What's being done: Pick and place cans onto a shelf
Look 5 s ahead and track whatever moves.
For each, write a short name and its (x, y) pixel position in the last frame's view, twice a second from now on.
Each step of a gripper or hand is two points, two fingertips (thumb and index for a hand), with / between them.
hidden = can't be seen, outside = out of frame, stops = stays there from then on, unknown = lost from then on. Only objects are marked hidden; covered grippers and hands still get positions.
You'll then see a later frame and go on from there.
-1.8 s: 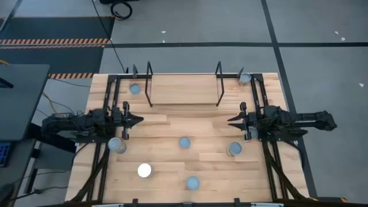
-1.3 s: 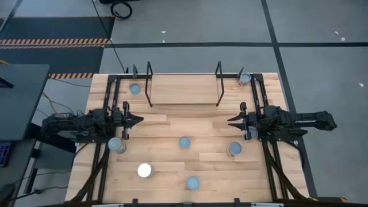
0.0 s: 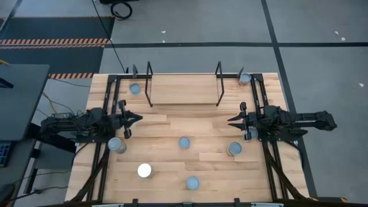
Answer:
yellow-labelled can: (146, 171) (146, 171) (146, 171) (146, 171) (146, 171) (146, 171) (146, 171) (147, 170) (148, 167) (153, 154) (171, 118)
robot's left gripper: (143, 117)/(143, 118) (139, 111)/(138, 112) (144, 110)/(144, 110) (144, 134)/(144, 134) (131, 170)/(131, 171) (138, 168)/(136, 179) (138, 162)/(139, 178) (144, 161)/(144, 178) (148, 160)/(148, 175) (147, 148)/(145, 162) (171, 108)/(170, 122)
robot's right gripper: (228, 124)/(227, 120) (228, 124)/(227, 120) (231, 119)/(231, 115) (252, 102)/(250, 99) (257, 100)/(255, 97) (249, 99)/(247, 96) (248, 100)/(245, 96) (247, 100)/(245, 96) (247, 100)/(245, 97) (245, 98)/(243, 95) (240, 95)/(240, 92)

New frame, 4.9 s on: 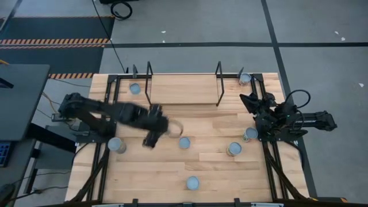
yellow-labelled can: (166, 128) (180, 99) (178, 92) (170, 92) (165, 92) (164, 95) stops
robot's left gripper: (165, 119)/(163, 132) (185, 85)/(183, 97) (177, 84)/(176, 94) (171, 82)/(170, 93) (165, 87)/(163, 98) (164, 85)/(162, 97) (165, 83)/(163, 95) (162, 85)/(161, 97) (163, 81)/(162, 93) (175, 91)/(177, 101) (168, 94)/(169, 104)
robot's right gripper: (241, 97)/(240, 94) (239, 94)/(239, 92) (243, 88)/(243, 86) (238, 80)/(240, 78) (233, 80)/(235, 78) stops

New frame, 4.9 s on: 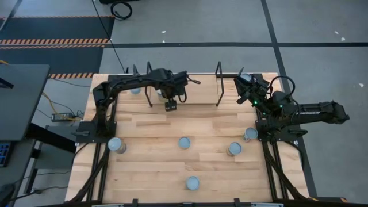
robot's left gripper: (171, 94)/(172, 104) (166, 92)/(168, 102) (156, 87)/(160, 96) (158, 91)/(161, 100) (161, 84)/(164, 93) (166, 87)/(169, 98) (137, 113)/(142, 122) (118, 129)/(123, 139) (111, 138)/(117, 150) (111, 143)/(118, 154) (108, 140)/(117, 151)
robot's right gripper: (234, 78)/(236, 76) (234, 78)/(236, 76) (233, 79)/(236, 77) (234, 78)/(237, 76) (234, 78)/(237, 76) (234, 78)/(236, 76) (226, 89)/(228, 85) (210, 97)/(213, 91) (198, 108)/(202, 99) stops

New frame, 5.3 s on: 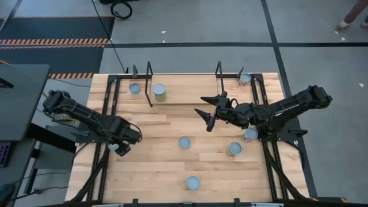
blue-labelled can: (117, 145) (124, 151) (125, 151) (125, 151) (120, 155) (120, 160) (119, 166) (118, 172) (124, 162) (135, 140) (158, 77)
robot's left gripper: (109, 141)/(118, 151) (127, 143)/(133, 154) (120, 143)/(130, 151) (116, 146)/(129, 151) (118, 146)/(131, 151) (122, 146)/(130, 158) (127, 161)/(128, 175) (124, 165)/(125, 179) (127, 164)/(129, 177) (139, 136)/(143, 148) (159, 65)/(167, 76)
robot's right gripper: (195, 109)/(201, 98) (195, 109)/(201, 98) (195, 108)/(201, 97) (194, 107)/(200, 96) (194, 108)/(199, 97) (194, 108)/(199, 97) (194, 110)/(200, 99) (194, 109)/(200, 99) (194, 109)/(200, 99) (199, 103)/(205, 93) (199, 96)/(202, 83)

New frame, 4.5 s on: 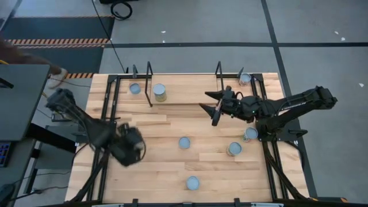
blue-labelled can: (135, 140) (158, 77) (174, 52) (185, 62) (186, 64) (186, 74) (186, 83) (185, 88) (175, 78) (163, 65) (163, 71)
robot's left gripper: (139, 136)/(143, 148) (159, 65)/(167, 76) (174, 39)/(179, 49) (186, 50)/(188, 63) (187, 53)/(188, 66) (189, 63)/(191, 75) (183, 82)/(187, 92) (183, 83)/(186, 92) (169, 70)/(173, 78) (163, 56)/(167, 65) (164, 65)/(164, 75)
robot's right gripper: (199, 103)/(205, 93) (199, 96)/(202, 83) (198, 78)/(200, 63) (188, 77)/(188, 61) (187, 78)/(186, 65) (186, 84)/(184, 71) (189, 98)/(188, 86) (190, 100)/(188, 87) (198, 95)/(197, 80) (199, 87)/(201, 73) (199, 85)/(202, 71)

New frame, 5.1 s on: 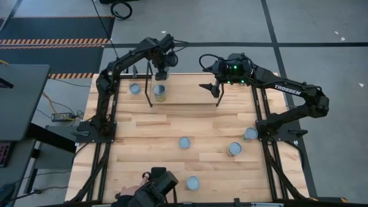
blue-labelled can: (163, 72) (163, 76) (163, 79) stops
human hand: (149, 187)/(147, 176) (151, 188)/(148, 177) (150, 190)/(146, 179) (150, 191)/(144, 181) (149, 191)/(141, 181) (147, 190)/(138, 179) (147, 189)/(138, 179) (147, 189)/(139, 178) (147, 190)/(139, 180) outside outside
robot's left gripper: (164, 66)/(164, 76) (165, 71)/(164, 81) (163, 73)/(164, 83) (161, 73)/(162, 83) (159, 74)/(160, 84) (156, 72)/(158, 82) (156, 70)/(158, 81) (157, 69)/(159, 79) (158, 70)/(161, 80) (157, 69)/(160, 79) (156, 67)/(160, 78)

